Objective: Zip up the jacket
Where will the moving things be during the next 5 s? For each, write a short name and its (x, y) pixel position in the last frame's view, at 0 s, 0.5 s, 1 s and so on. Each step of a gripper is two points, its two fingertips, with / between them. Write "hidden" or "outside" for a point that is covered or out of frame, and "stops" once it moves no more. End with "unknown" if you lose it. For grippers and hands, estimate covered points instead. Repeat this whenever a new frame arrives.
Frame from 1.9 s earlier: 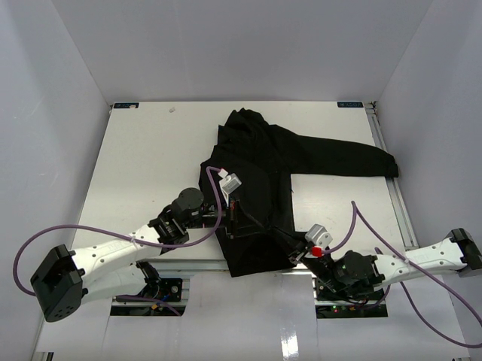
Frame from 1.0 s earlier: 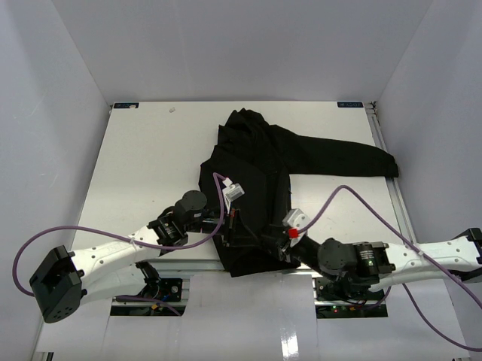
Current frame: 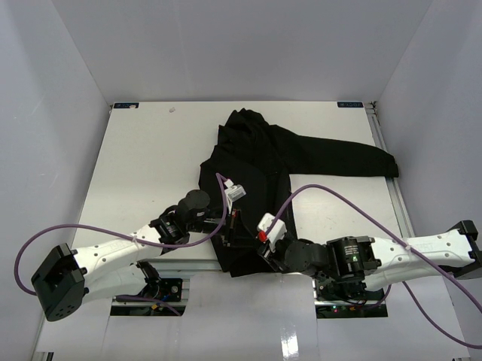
robot's left gripper: (259, 244)/(259, 244) (259, 244)/(259, 244) (259, 244)/(259, 244) (259, 244)/(259, 244) (259, 243)/(259, 243) (260, 242)/(260, 242) (261, 240)/(261, 240) (262, 239)/(262, 239) (263, 236)/(263, 236) (257, 227)/(257, 227) (253, 241)/(253, 241)
robot's right gripper: (257, 249)/(264, 238) (261, 251)/(268, 240) (264, 249)/(269, 242) (265, 246)/(268, 244) (266, 245)/(267, 243) (267, 244)/(267, 244) (270, 240)/(270, 240) (272, 234)/(272, 234) (274, 228)/(274, 228) (267, 210)/(267, 210) (276, 208)/(276, 208)

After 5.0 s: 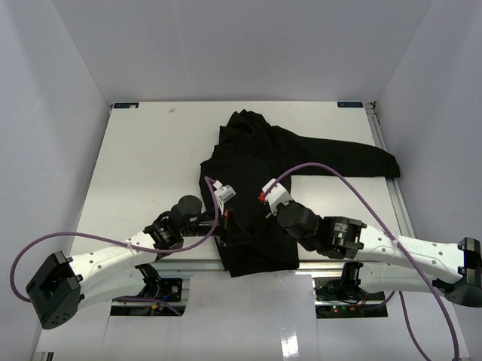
black hooded jacket: (273, 183) (276, 185) (279, 184) (278, 181) (276, 177) (276, 173) (281, 177) (285, 186) (281, 189) (279, 193) (276, 202)
robot's left gripper: (253, 241)/(253, 241) (250, 241)/(250, 241) (246, 230)/(246, 230) (232, 229)/(232, 229) (225, 220)/(225, 220) (225, 218)/(225, 218) (234, 211)/(246, 215) (263, 180)/(273, 185) (261, 188)/(261, 188) (260, 169)/(273, 176) (262, 178)/(273, 187)
robot's right gripper: (276, 207)/(276, 207) (283, 182)/(283, 182) (287, 146)/(287, 146) (279, 127)/(279, 127) (280, 120)/(280, 120) (279, 119)/(279, 119) (299, 118)/(299, 118) (289, 135)/(289, 135) (292, 133)/(292, 133) (290, 151)/(290, 151) (287, 160)/(287, 160)

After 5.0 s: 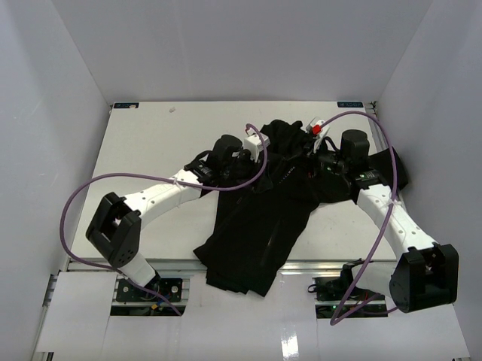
robot's left gripper: (261, 176)/(272, 185) (273, 189)/(273, 189) (263, 190)/(263, 190) (261, 192)/(261, 192) stops
robot's right gripper: (287, 160)/(287, 160) (285, 160)/(285, 160) (285, 147)/(286, 146) (274, 173)/(280, 164) (269, 173)/(274, 160) (267, 167)/(270, 158) (266, 170)/(268, 162) (266, 170)/(267, 165) stops

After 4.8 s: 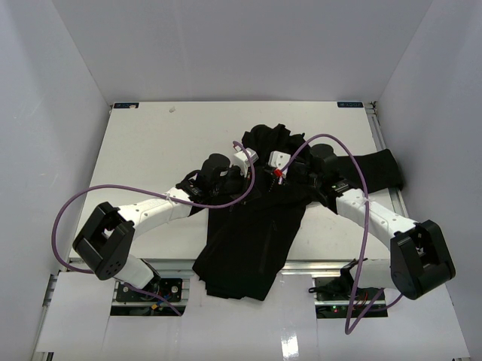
black hooded jacket: (273, 205) (273, 205) (272, 205) (271, 205) (269, 203) (269, 203) (271, 210) (273, 216) (273, 219) (268, 211) (266, 208)
robot's left gripper: (261, 194)/(261, 194) (260, 195)/(260, 195) (259, 193)/(259, 193) (258, 191)/(258, 191) (257, 189)/(257, 189) (250, 192)/(261, 198) (246, 186)/(256, 190) (266, 158)/(277, 162) (273, 162)/(273, 162) (259, 129)/(259, 129) (244, 131)/(255, 134)
robot's right gripper: (264, 169)/(265, 164) (263, 167)/(263, 167) (262, 159)/(262, 159) (259, 155)/(259, 155) (251, 149)/(251, 149) (264, 150)/(264, 150) (291, 177)/(291, 177) (289, 189)/(289, 189) (287, 190)/(287, 190) (289, 176)/(289, 176) (281, 183)/(281, 183)

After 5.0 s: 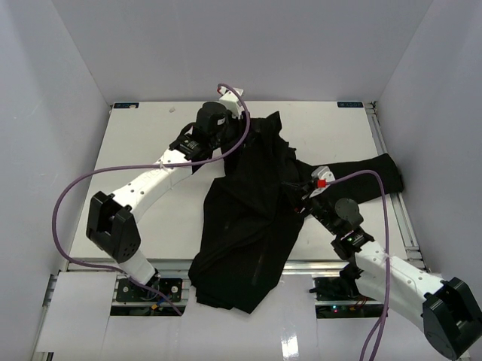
black hooded jacket: (266, 208) (265, 210) (264, 210) (264, 209) (263, 211) (261, 213) (261, 213) (261, 196) (264, 180) stops
robot's left gripper: (244, 131)/(255, 134) (246, 187)/(258, 194) (268, 204)/(269, 205) (263, 202)/(263, 202) (260, 205)/(260, 205) (248, 205)/(248, 205) (246, 205)/(246, 205) (248, 173)/(248, 173) (250, 163)/(252, 163) (231, 145)/(251, 148) (225, 196)/(240, 206)
robot's right gripper: (281, 183)/(281, 183) (270, 168)/(270, 168) (267, 165)/(267, 165) (260, 159)/(260, 159) (253, 151)/(253, 151) (255, 131)/(255, 131) (263, 110)/(263, 110) (265, 83)/(265, 83) (263, 82)/(271, 76) (272, 92)/(294, 86) (281, 188)/(302, 184)

